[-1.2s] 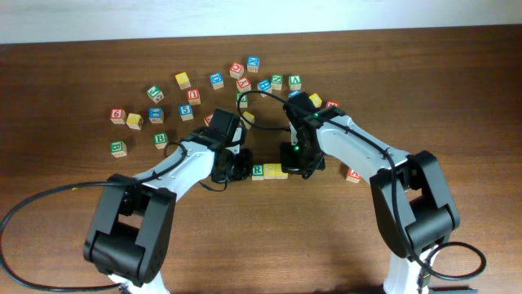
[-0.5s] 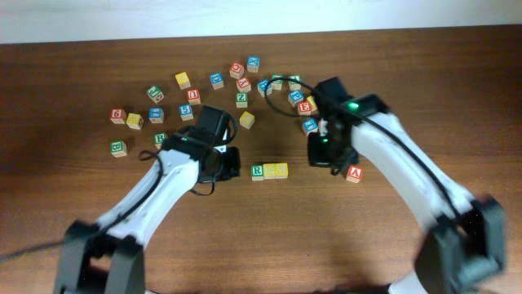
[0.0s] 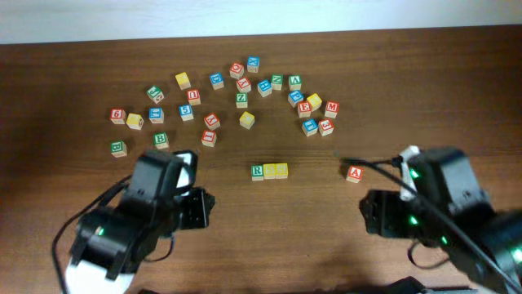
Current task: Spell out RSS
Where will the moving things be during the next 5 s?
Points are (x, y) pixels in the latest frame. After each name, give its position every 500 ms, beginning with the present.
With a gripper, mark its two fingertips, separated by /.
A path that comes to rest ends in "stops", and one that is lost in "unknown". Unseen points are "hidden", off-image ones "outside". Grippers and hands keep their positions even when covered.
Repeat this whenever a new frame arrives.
robot's left gripper: (203, 200)/(210, 199) (175, 201)/(218, 195) (174, 200)/(218, 195) (174, 200)/(218, 195) (174, 200)/(218, 195) (174, 200)/(218, 195) (162, 181)/(206, 190) (136, 178)/(182, 184) (120, 190)/(165, 185) stops
robot's right gripper: (354, 195)/(387, 198) (358, 214)/(405, 219) (377, 185)/(422, 188) (370, 173)/(414, 173) (371, 177)/(414, 177) stops

